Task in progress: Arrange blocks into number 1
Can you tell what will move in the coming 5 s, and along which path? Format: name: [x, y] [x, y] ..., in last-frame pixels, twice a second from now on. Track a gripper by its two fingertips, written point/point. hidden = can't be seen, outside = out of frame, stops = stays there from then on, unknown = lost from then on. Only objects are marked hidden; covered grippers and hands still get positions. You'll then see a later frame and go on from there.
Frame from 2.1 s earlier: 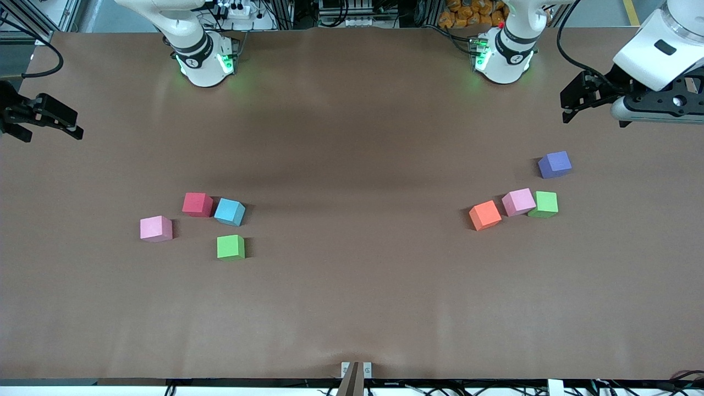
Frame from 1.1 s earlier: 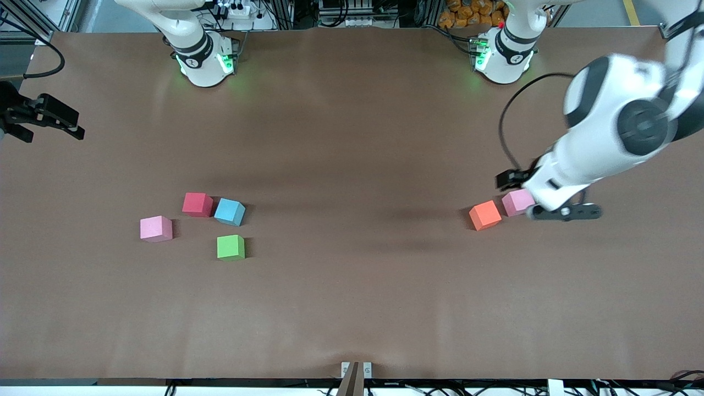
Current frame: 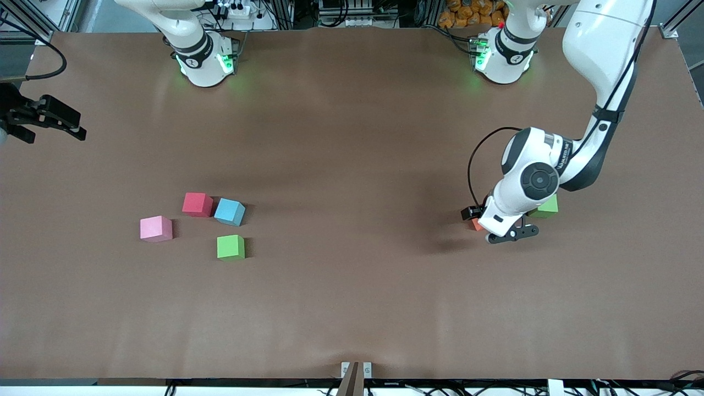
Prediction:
orange block: [485, 216] [485, 216] [486, 216] [487, 216] hidden hidden hidden [342, 86] [344, 97] [341, 102] [340, 105]
robot's left gripper: [469, 218]/[498, 212] [472, 219]/[500, 212] [474, 220]/[497, 214] [474, 221]/[492, 217] [435, 204]/[453, 200] [383, 165]/[401, 161] [346, 109]/[363, 107] [334, 85]/[350, 84] [335, 98]/[351, 97] [330, 102]/[349, 103] [327, 110]/[354, 109]
robot's right gripper: [37, 139]/[84, 136] [38, 139]/[85, 136] [40, 140]/[87, 137] [40, 140]/[87, 137] [45, 154]/[92, 151] [85, 192]/[127, 188] [135, 226]/[170, 223] [178, 246]/[210, 241] [193, 251]/[224, 247] [205, 250]/[235, 249] [209, 252]/[237, 249]

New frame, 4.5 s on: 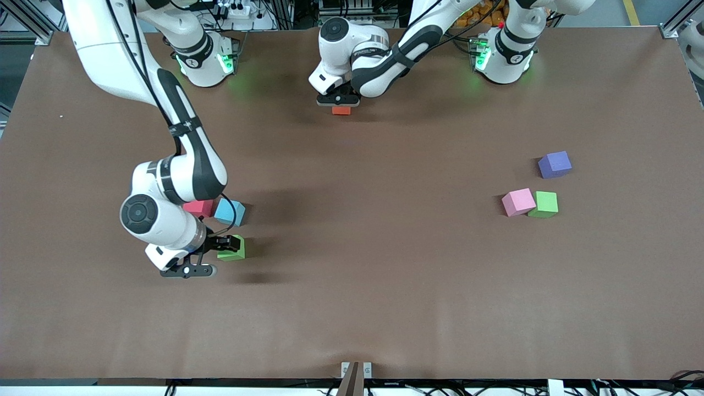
green block: [230, 248] [230, 248] [230, 248] [231, 248] [236, 248] [240, 248] [258, 234] [295, 203] [331, 171] hidden [345, 121]
robot's left gripper: [331, 102]/[349, 102] [326, 108]/[353, 108] [357, 152]/[385, 144] [425, 203]/[450, 187] [483, 223]/[499, 198] [509, 225]/[515, 196] [534, 229]/[528, 199] [522, 224]/[513, 195] [521, 217]/[510, 190] [525, 216]/[514, 190] [525, 215]/[515, 194]
robot's right gripper: [205, 250]/[235, 249] [209, 252]/[237, 249] [211, 256]/[239, 253] [214, 256]/[240, 253] [220, 253]/[243, 252] [223, 253]/[242, 252] [254, 247]/[274, 247] [293, 208]/[314, 209] [321, 172]/[340, 172] [330, 148]/[348, 146] [336, 126]/[354, 126]

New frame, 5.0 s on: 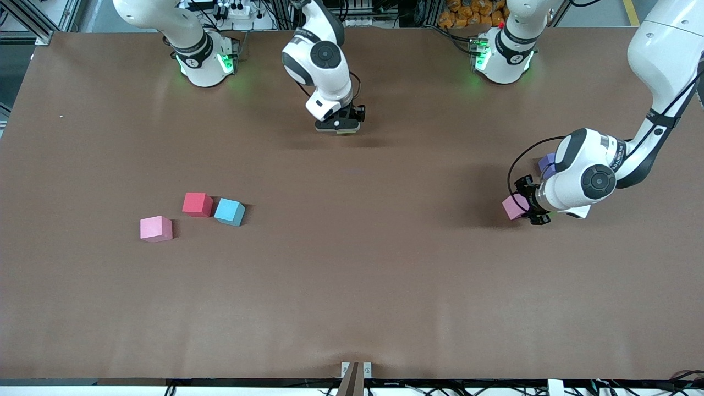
pink block: [517, 206] [513, 208] [476, 205] [439, 202] [419, 197] [402, 189] [376, 173] [351, 166] [345, 156] [341, 144] [340, 142]
robot's left gripper: [525, 215]/[515, 194] [522, 216]/[514, 198] [480, 214]/[480, 196] [441, 213]/[449, 198] [406, 196]/[420, 185] [401, 197]/[418, 190] [364, 171]/[382, 168] [342, 165]/[359, 165] [336, 153]/[353, 154] [332, 143]/[349, 143] [332, 142]/[348, 142]
robot's right gripper: [337, 125]/[354, 125] [335, 124]/[353, 124] [333, 125]/[351, 125] [330, 126]/[348, 126] [326, 125]/[352, 125] [315, 130]/[344, 130] [272, 153]/[302, 155] [203, 183]/[236, 184] [177, 200]/[209, 202] [200, 206]/[228, 211] [205, 207]/[231, 213]

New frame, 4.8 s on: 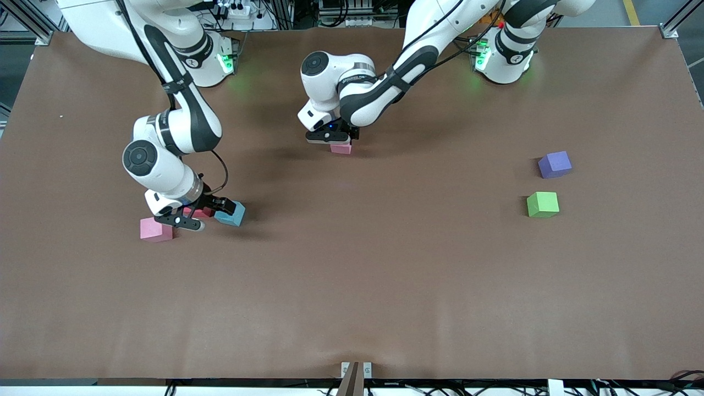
light blue block: [229, 212] [229, 212] [229, 212] [229, 213] [231, 214] [237, 212] [263, 199] [280, 189] hidden hidden hidden
robot's left gripper: [332, 141]/[349, 142] [329, 140]/[345, 141] [323, 136]/[347, 137] [331, 151]/[357, 150] [356, 188]/[386, 180] [425, 228]/[454, 212] [482, 232]/[511, 219] [521, 219]/[552, 211] [539, 217]/[569, 213] [545, 211]/[574, 208] [544, 212]/[573, 208]
robot's right gripper: [203, 207]/[230, 212] [207, 208]/[233, 214] [211, 209]/[237, 215] [215, 213]/[238, 218] [218, 215]/[237, 220] [225, 217]/[242, 221] [242, 208]/[262, 209] [287, 187]/[307, 188] [315, 181]/[334, 181] [331, 175]/[349, 174] [334, 165]/[352, 164]

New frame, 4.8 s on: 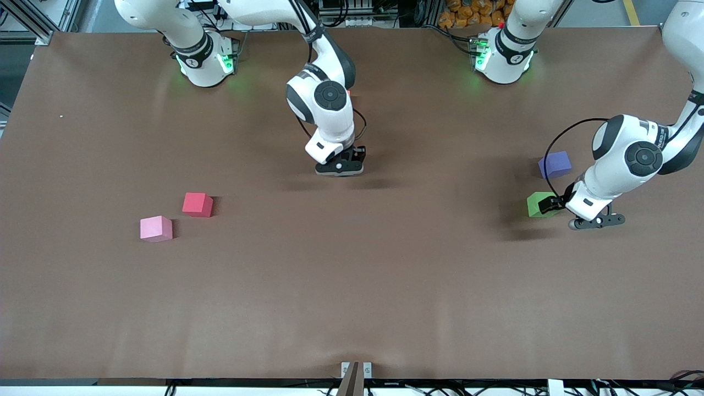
robot's left gripper: [544, 212]/[573, 208] [541, 212]/[570, 209] [539, 212]/[568, 209] [533, 210]/[561, 207] [529, 209]/[549, 207] [530, 209]/[547, 208] [530, 209]/[547, 208] [530, 216]/[548, 214] [494, 218]/[512, 216] [413, 202]/[432, 199] [355, 188]/[374, 187]
robot's right gripper: [335, 167]/[352, 166] [334, 164]/[352, 163] [334, 160]/[351, 160] [332, 160]/[349, 160] [332, 160]/[349, 159] [332, 160]/[349, 158] [328, 159]/[349, 157] [322, 161]/[350, 159] [247, 191]/[278, 193] [155, 204]/[190, 205] [96, 170]/[138, 168]

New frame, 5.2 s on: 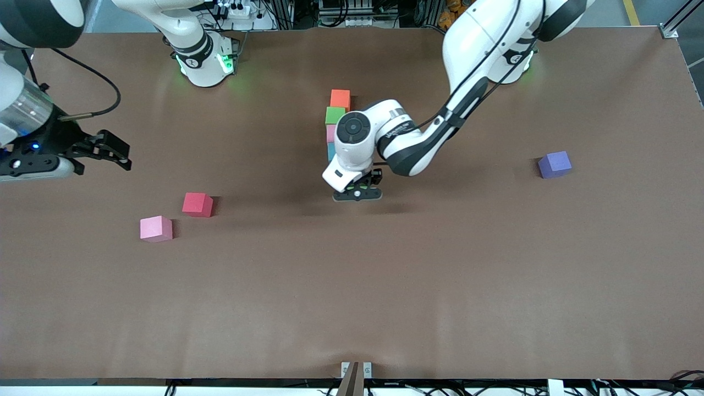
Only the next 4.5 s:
robot's left gripper: [346, 187]/[364, 186] [336, 187]/[353, 186] [329, 179]/[346, 178] [327, 176]/[344, 175] [323, 179]/[350, 177] [351, 209]/[383, 202] [418, 230]/[452, 216] [477, 208]/[515, 195] [525, 176]/[566, 166] [571, 144]/[618, 140]
robot's right gripper: [84, 171]/[128, 167] [66, 171]/[111, 167] [52, 171]/[97, 169] [55, 170]/[99, 168] [56, 170]/[100, 168] [55, 165]/[99, 163] [47, 159]/[92, 156] stops

